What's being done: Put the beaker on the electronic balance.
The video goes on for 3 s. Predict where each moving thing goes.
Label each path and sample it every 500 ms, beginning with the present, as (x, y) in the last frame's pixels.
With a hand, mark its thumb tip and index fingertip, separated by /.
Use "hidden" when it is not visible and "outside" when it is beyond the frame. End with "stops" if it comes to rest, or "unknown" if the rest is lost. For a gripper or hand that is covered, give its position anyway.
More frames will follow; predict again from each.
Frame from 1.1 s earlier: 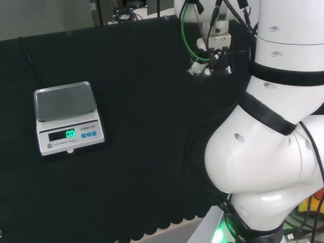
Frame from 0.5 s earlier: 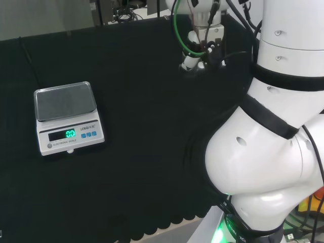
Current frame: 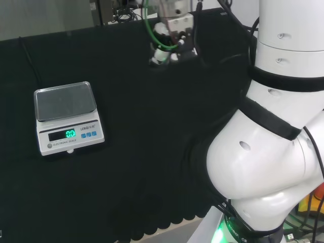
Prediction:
clear glass beaker: (159, 58) (115, 57) (94, 69) (72, 80) (71, 84) (69, 88) (67, 92)
five-fingered robot hand: (153, 64)/(163, 54) (111, 66)/(117, 53) (92, 78)/(94, 64) (72, 90)/(71, 74) (70, 93)/(69, 78) (68, 96)/(67, 81) (66, 98)/(66, 83)

